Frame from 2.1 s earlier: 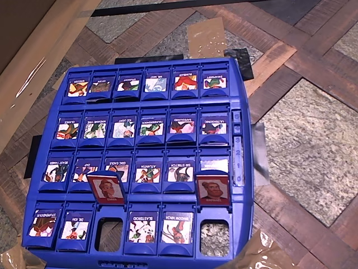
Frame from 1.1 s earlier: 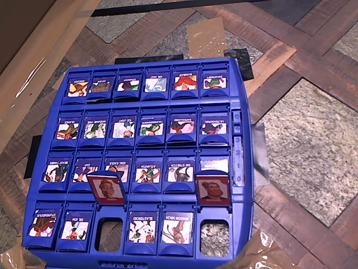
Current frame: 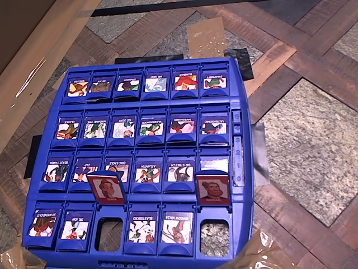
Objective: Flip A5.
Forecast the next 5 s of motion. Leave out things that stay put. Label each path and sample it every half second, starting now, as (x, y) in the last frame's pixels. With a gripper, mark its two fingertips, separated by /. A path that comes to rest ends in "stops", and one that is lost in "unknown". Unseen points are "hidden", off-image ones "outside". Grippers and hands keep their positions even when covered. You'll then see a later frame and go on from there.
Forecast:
blue flap with Raphael character card: (213, 189) (213, 189) (213, 189) (213, 189) (213, 189) (213, 189) (213, 189) (213, 189) (214, 194) (215, 214) (215, 233)
red robot gripper: outside outside outside outside outside (105, 108)/(105, 100) (176, 119)/(176, 111) (205, 144)/(205, 136) (209, 174)/(209, 167) (205, 184)/(205, 177) (190, 163)/(190, 155)

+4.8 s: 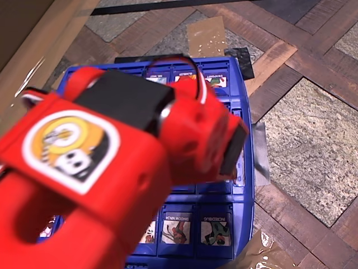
red robot gripper: (200, 174)/(200, 166) (175, 146)/(175, 137) (107, 156)/(107, 148) (28, 196)/(28, 187) outside outside outside outside outside outside outside

